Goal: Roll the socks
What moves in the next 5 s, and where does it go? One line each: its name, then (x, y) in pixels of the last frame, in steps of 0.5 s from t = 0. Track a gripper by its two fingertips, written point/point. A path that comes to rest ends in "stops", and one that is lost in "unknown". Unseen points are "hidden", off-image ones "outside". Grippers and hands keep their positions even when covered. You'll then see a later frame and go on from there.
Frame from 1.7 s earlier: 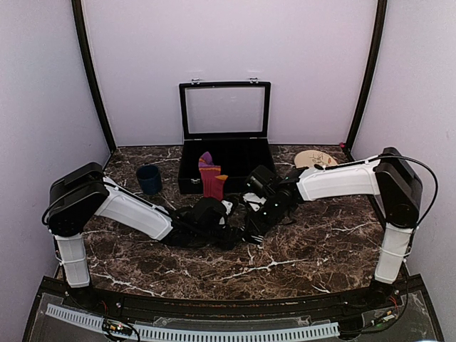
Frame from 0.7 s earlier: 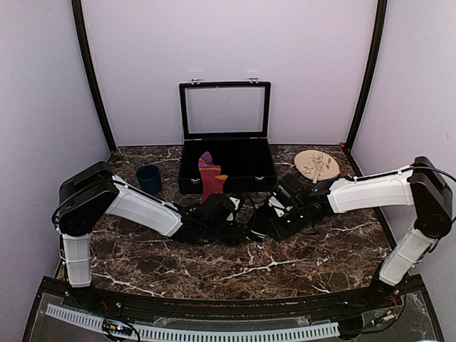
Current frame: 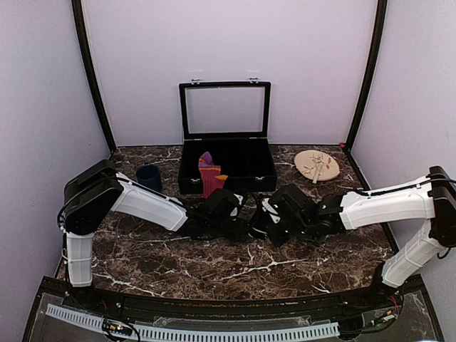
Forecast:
black sock with white stripes: (259, 223) (256, 222) (253, 222) (252, 222) (252, 222) (252, 222) (250, 221) (249, 221) (247, 219) stops
robot's right gripper: (267, 229)/(270, 227) (260, 234)/(268, 227) (255, 238)/(262, 229) (255, 239)/(263, 227) (256, 236)/(263, 225) (255, 234)/(261, 226) (253, 231)/(256, 228) (251, 235)/(259, 224) (251, 232)/(260, 221) (250, 228)/(259, 219) (252, 224)/(255, 221)

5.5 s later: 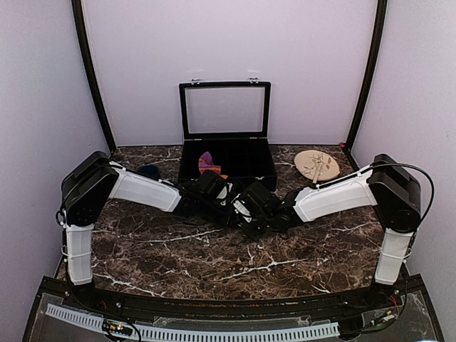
black sock with white stripes: (244, 218) (245, 220) (247, 222) (251, 225) (254, 227) (258, 225) (263, 222) stops
robot's left gripper: (229, 219)/(242, 222) (226, 221)/(239, 223) (223, 222)/(236, 225) (216, 227)/(229, 230) (216, 233)/(229, 237) (221, 233)/(233, 238) (235, 222)/(247, 228) (238, 223)/(250, 229) (242, 223)/(254, 229) stops
robot's right gripper: (249, 226)/(250, 225) (248, 230)/(248, 230) (252, 233)/(252, 233) (253, 234)/(253, 234) (256, 235)/(256, 235) (258, 230)/(258, 230) (262, 228)/(262, 228) (264, 226)/(264, 226) stops

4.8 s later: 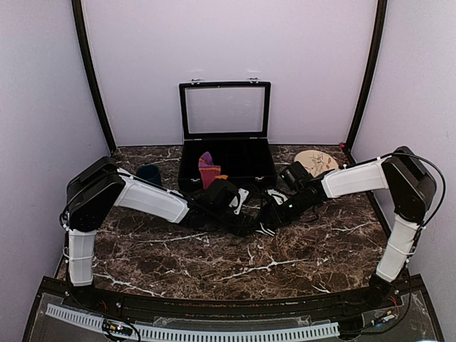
black sock with white stripes: (266, 222) (266, 222) (266, 222) (266, 222) (266, 222) (266, 222) (267, 219) (267, 218) (264, 219) (259, 221) (255, 224)
robot's right gripper: (266, 226)/(266, 226) (266, 226)/(266, 226) (267, 226)/(267, 226) (266, 226)/(266, 226) (266, 226)/(266, 226) (265, 226)/(266, 226) (266, 221)/(271, 220) (274, 214)/(280, 211) (268, 222)/(275, 216) (259, 243)/(264, 233) (256, 243)/(261, 232)

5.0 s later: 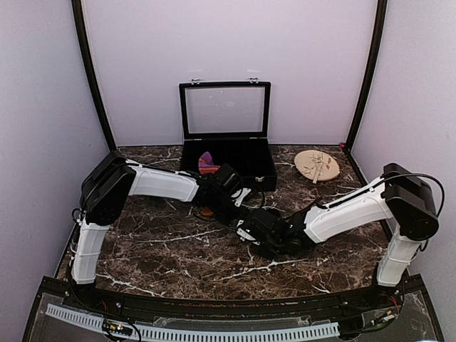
black sock with white stripes: (255, 224) hidden hidden hidden hidden (252, 228) (254, 228) (257, 229) (261, 230) (265, 232) (268, 233)
robot's left gripper: (248, 229)/(249, 229) (248, 230)/(248, 230) (247, 231)/(247, 231) (246, 230)/(247, 230) (245, 225)/(252, 227) (240, 222)/(251, 224) stops
robot's right gripper: (256, 243)/(261, 232) (255, 241)/(260, 229) (255, 241)/(260, 232) (256, 239)/(256, 238) (255, 238)/(255, 238) (255, 237)/(255, 237) (258, 240)/(258, 239) (260, 240)/(261, 240) (262, 239)/(262, 239) (264, 237)/(264, 236) (266, 242)/(266, 242)

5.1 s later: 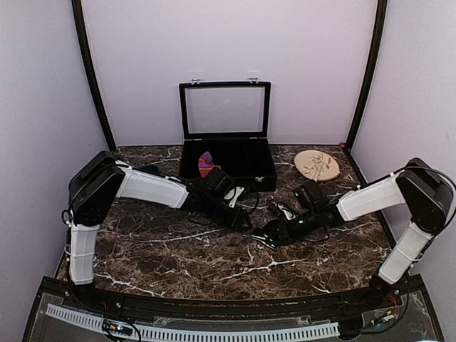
robot's left gripper: (240, 225)/(251, 228) (246, 223)/(256, 227) (250, 224)/(261, 230) (257, 219)/(267, 224) (257, 224)/(264, 233) (259, 222)/(265, 238) (263, 221)/(265, 240) (263, 225)/(263, 243) (264, 228)/(264, 242) (264, 233)/(263, 242) (266, 239)/(266, 240)

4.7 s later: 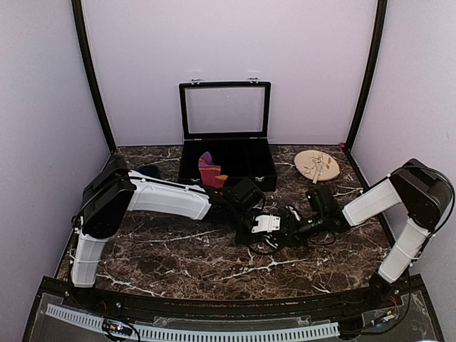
black sock with white stripes: (274, 234) (276, 236) (270, 237) (261, 241) (259, 239) (254, 243) (253, 243) stops
robot's left gripper: (264, 235)/(264, 241) (266, 241)/(265, 242) (261, 245)/(261, 245) (251, 250)/(251, 251) (251, 246)/(251, 246) (247, 252)/(247, 253) (246, 256)/(246, 256) stops
robot's right gripper: (271, 241)/(271, 241) (271, 240)/(274, 243) (273, 233)/(280, 237) (283, 225)/(291, 228) (281, 226)/(290, 223) (274, 240)/(284, 234) (262, 258)/(271, 249) (251, 269)/(260, 255) (254, 267)/(261, 252) (255, 266)/(261, 251) (253, 264)/(258, 251)

